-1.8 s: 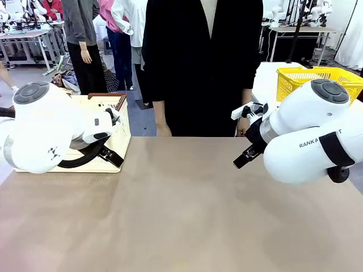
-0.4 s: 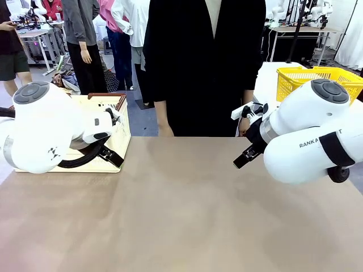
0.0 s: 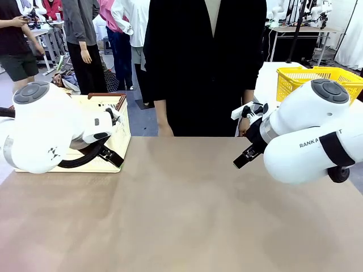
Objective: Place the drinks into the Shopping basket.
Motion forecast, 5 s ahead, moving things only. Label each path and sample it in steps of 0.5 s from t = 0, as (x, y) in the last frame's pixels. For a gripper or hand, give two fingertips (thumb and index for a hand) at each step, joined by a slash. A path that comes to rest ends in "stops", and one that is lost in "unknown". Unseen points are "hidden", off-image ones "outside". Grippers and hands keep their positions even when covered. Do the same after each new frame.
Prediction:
blue drink can: hidden hidden (316, 88) (316, 88) (316, 88) (316, 83) (314, 74) (296, 103) (278, 132) (260, 162) (268, 163)
hand on the left: (173, 142)/(169, 148) (172, 141)/(168, 148) (173, 141)/(169, 148) (177, 141)/(173, 149) (182, 143)/(178, 150) (183, 143)/(179, 150) (181, 142)/(178, 150) (206, 144)/(207, 156) (231, 147)/(237, 162) (256, 149)/(267, 168) (205, 144)/(208, 157)
hand on the right: (240, 135)/(244, 138) (239, 135)/(243, 138) (240, 135)/(244, 137) (242, 133)/(245, 136) (278, 94)/(277, 99) (306, 71)/(307, 71) (314, 73)/(322, 66) (288, 91)/(294, 87) (262, 110)/(266, 109) (237, 128)/(238, 131) (231, 132)/(233, 135)
robot's left gripper: (120, 167)/(101, 155) (121, 171)/(103, 160) (103, 175)/(100, 175) outside outside outside stops
robot's right gripper: (254, 154)/(235, 166) (254, 157)/(235, 170) (266, 177)/(251, 174) outside outside outside stops

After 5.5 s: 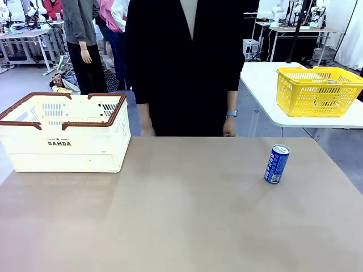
blue drink can: (277, 164) (277, 164) (277, 164) (277, 164) (277, 164) (277, 164) (277, 164) (277, 164) (276, 165) (302, 149) (294, 144)
green drink can: hidden hidden hidden hidden hidden hidden hidden hidden (290, 60) (246, 92) (216, 120)
hand on the left: (154, 140)/(150, 147) (142, 142)/(138, 148) (150, 141)/(146, 148) (174, 141)/(170, 149) (192, 142)/(187, 149) (186, 144)/(182, 151) (183, 143)/(179, 150) (183, 143)/(179, 150) (196, 138)/(191, 146) (213, 110)/(216, 123) (212, 116)/(214, 132)
hand on the right: (225, 135)/(229, 138) (216, 137)/(220, 141) (220, 135)/(223, 138) (233, 130)/(233, 133) (258, 114)/(258, 117) (319, 67)/(327, 66) outside (318, 56)/(328, 49) (302, 44)/(306, 55) (243, 80)/(245, 90) (222, 103)/(224, 110)
robot's right gripper: outside outside (320, 131)/(298, 127) (317, 124)/(291, 131) (306, 140)/(283, 145) (297, 148)/(275, 149) (292, 153)/(270, 154) (288, 157)/(266, 159) (283, 161)/(269, 163) (293, 152)/(280, 153) (339, 132)/(326, 136)

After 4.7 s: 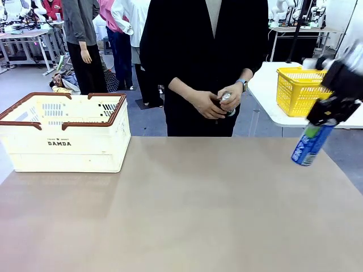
blue drink can: (313, 142) (282, 145) (251, 147) (233, 148) hidden hidden (298, 144) (225, 127) (160, 128) (158, 139) (157, 157)
green drink can: (228, 104) (208, 131) (188, 158) (178, 177) (181, 183) (184, 190) stops
hand on the left: (220, 99)/(226, 113) (207, 128)/(206, 145) (194, 157)/(185, 176) (185, 168)/(174, 186) (182, 152)/(175, 165) (179, 136)/(176, 144) (159, 135)/(156, 141) (152, 139)/(148, 146) (151, 140)/(146, 147) outside (201, 141)/(196, 147)
hand on the right: (219, 95)/(221, 104) (224, 107)/(226, 115) (229, 120)/(231, 125) (232, 128)/(234, 133) (231, 131)/(234, 135) (231, 134)/(234, 137) (223, 135)/(226, 138) (219, 135)/(223, 137) (223, 134)/(227, 137) (234, 133)/(235, 136) outside
robot's right gripper: (315, 139)/(301, 140) (339, 140)/(327, 144) (313, 139)/(301, 143) (229, 137)/(218, 147) outside outside outside (220, 111)/(203, 117) (160, 126)/(143, 130) (164, 130)/(148, 134) (166, 152)/(151, 155)

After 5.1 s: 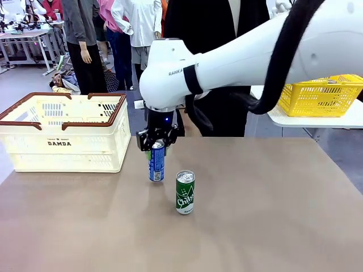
blue drink can: (157, 162) (153, 167) stops
blue drink can: (330, 90) hidden hidden hidden (326, 53) (263, 88) (200, 122) hidden hidden (183, 126) (195, 145)
hand on the left: (201, 141)/(196, 147) (194, 141)/(189, 149) (191, 142)/(186, 150) (190, 143)/(185, 150) (189, 141)/(186, 149) (195, 129)/(195, 139) (200, 117)/(205, 130) (175, 136)/(170, 144) (176, 136)/(172, 143) (183, 125)/(181, 137) (197, 132)/(193, 147)
hand on the right: outside outside outside outside (325, 52)/(333, 42) (265, 82)/(271, 84) (206, 112)/(208, 126) (245, 137)/(249, 142) (229, 135)/(234, 140) (236, 135)/(240, 140) (238, 135)/(242, 139)
robot's left gripper: outside outside outside outside outside outside outside outside outside (91, 86)/(75, 104) (131, 131)/(109, 131)
robot's right gripper: (164, 155)/(149, 159) (158, 161)/(144, 165) (162, 144)/(139, 149) (228, 106)/(203, 94) (310, 141)/(293, 116) (309, 138)/(291, 113) outside outside outside stops

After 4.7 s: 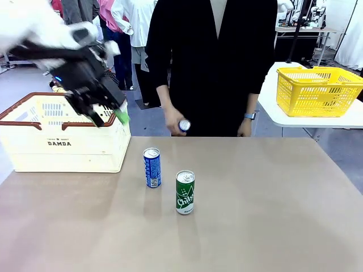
blue drink can: (152, 168) (152, 168) (152, 168) (152, 168) (152, 168) (152, 168) (152, 168) (152, 168) (152, 168) (152, 168) (145, 137)
blue drink can: (183, 126) (203, 157) (224, 188) (244, 218) stops
hand on the left: (186, 120)/(185, 134) (204, 140)/(198, 155) (222, 159)/(211, 177) (239, 179)/(225, 198) (194, 156)/(185, 168) (158, 138)/(154, 145) (159, 139)/(154, 146) outside (170, 141)/(166, 148) (177, 141)/(173, 148) (181, 141)/(177, 148)
hand on the right: (239, 135)/(243, 140) (238, 135)/(242, 139) (238, 135)/(242, 137) (237, 134)/(241, 136) (229, 135)/(233, 138) (223, 135)/(227, 138) (223, 135)/(227, 137) (226, 135)/(229, 137) (229, 135)/(232, 137) (259, 104)/(262, 106) (310, 85)/(316, 85)
robot's left gripper: (124, 120)/(102, 124) (126, 124)/(104, 126) (30, 111)/(31, 129) outside (101, 102)/(91, 120) (152, 139)/(128, 139) (162, 144)/(135, 145) (166, 156)/(140, 157) (166, 162)/(141, 163) (160, 165)/(145, 165) (160, 156)/(145, 155)

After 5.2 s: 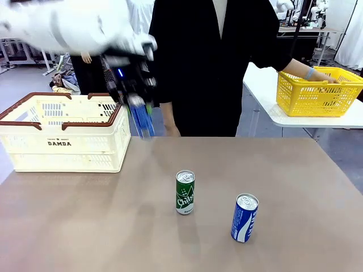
blue drink can: (141, 117) (105, 83) (92, 99) (84, 126) (83, 136) (84, 140) (85, 145) stops
green drink can: hidden (332, 63) (285, 82) (227, 105) hidden hidden hidden hidden hidden hidden hidden
hand on the left: (181, 141)/(177, 148) (183, 141)/(179, 148) (196, 127)/(194, 138) (210, 109)/(212, 124) (203, 114)/(203, 128) (189, 125)/(188, 136) (176, 135)/(172, 143) stops
hand on the right: (331, 86)/(339, 85) (331, 69)/(339, 65) (282, 82)/(288, 82) (221, 103)/(225, 109) (217, 115)/(220, 122) (226, 126)/(230, 131) (235, 136)/(239, 141) (233, 136)/(238, 141) (236, 136)/(240, 141) stops
robot's left gripper: (152, 121)/(136, 121) (109, 56)/(95, 58) (92, 99)/(78, 102) (89, 123)/(74, 125) (91, 137)/(77, 137) (92, 134)/(73, 134) (89, 84)/(65, 92) (8, 51)/(13, 82) outside outside outside

